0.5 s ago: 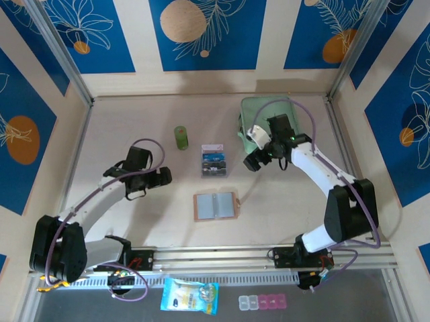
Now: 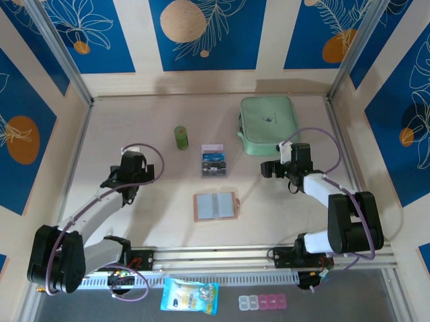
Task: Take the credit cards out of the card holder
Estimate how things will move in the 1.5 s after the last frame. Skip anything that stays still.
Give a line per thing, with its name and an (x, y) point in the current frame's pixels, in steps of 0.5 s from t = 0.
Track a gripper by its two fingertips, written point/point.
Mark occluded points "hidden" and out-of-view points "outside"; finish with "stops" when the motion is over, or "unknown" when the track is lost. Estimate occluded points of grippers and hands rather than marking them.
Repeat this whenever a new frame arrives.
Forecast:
robot's left gripper: (121, 170)/(146, 169) (124, 159)/(147, 159) (126, 155)/(150, 156) (127, 154)/(150, 155)
robot's right gripper: (266, 166)/(287, 162) (270, 150)/(292, 149) stops

